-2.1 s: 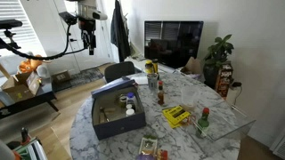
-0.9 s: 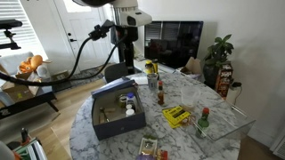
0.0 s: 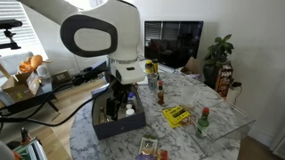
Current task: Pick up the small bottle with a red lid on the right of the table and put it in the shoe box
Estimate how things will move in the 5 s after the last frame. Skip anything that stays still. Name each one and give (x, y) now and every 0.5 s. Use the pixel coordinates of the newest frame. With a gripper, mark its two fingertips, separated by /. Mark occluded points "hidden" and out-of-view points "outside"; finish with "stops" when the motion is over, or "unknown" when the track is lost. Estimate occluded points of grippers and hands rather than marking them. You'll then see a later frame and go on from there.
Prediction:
gripper: (116, 120)/(125, 104) (140, 140)/(152, 124) (156, 158)/(162, 139) (162, 158)/(166, 137) outside/(167, 148) outside/(170, 148) outside/(167, 151) outside/(165, 154) outside/(164, 154) outside/(165, 157) outside/(167, 157)

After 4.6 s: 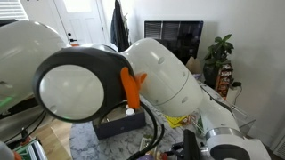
small bottle with red lid: (162, 155) (162, 155) (162, 155) (162, 155) (162, 155) (162, 155) (164, 156) (172, 158) (183, 158) (176, 151) (156, 133)
gripper: outside/(165, 157) outside/(167, 157) outside/(165, 157) outside/(164, 158) outside/(163, 156) outside/(163, 155) outside/(164, 157) outside outside/(184, 158) (182, 158)/(174, 146) (164, 138)/(154, 129)

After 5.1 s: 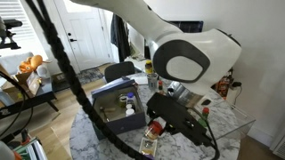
small bottle with red lid: (154, 130) (141, 121) (127, 112) (115, 110) (110, 106) (108, 101) (111, 105) (110, 106) (110, 106) (112, 104) (114, 107)
gripper: (160, 135)/(150, 127) (145, 125)/(135, 119) (133, 114)/(122, 111) (117, 110)/(107, 109) (116, 105)/(107, 105) (112, 99)/(104, 102) (113, 103)/(107, 107) (112, 99)/(107, 103) (111, 102)/(106, 107) (113, 101)/(109, 105) (116, 103)/(111, 108)

